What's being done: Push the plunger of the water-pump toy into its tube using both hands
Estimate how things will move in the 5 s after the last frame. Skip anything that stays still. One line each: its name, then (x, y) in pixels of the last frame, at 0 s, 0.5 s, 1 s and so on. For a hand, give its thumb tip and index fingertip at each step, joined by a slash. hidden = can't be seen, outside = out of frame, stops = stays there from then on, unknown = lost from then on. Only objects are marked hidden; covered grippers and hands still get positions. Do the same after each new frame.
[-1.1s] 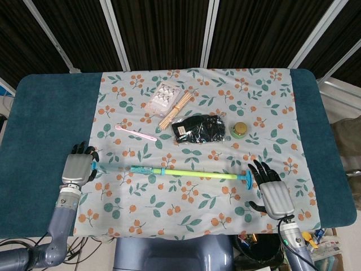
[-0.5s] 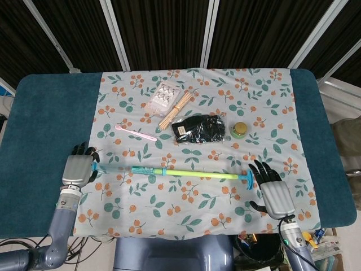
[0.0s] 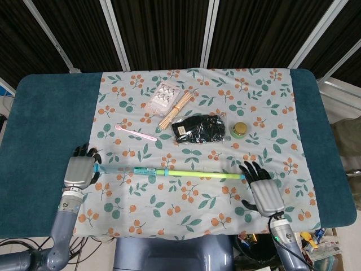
left robot hand: (98, 172)/(100, 163) (98, 172)/(100, 163) (99, 172)/(101, 163) (98, 172)/(100, 163) (98, 172)/(100, 163) (99, 172)/(101, 163) (101, 173)/(104, 164) (107, 173)/(109, 164) (115, 173)/(117, 165) (122, 175)/(125, 167) (125, 178)/(128, 164)
right robot hand: (243, 201)/(240, 165) (233, 190)/(232, 167) (236, 182)/(235, 170) (238, 181)/(237, 172) (237, 180)/(236, 172) (233, 179)/(232, 172) (226, 179)/(226, 171) (218, 178)/(217, 170) (209, 178)/(208, 170) (205, 180)/(203, 172) (206, 180)/(203, 172)

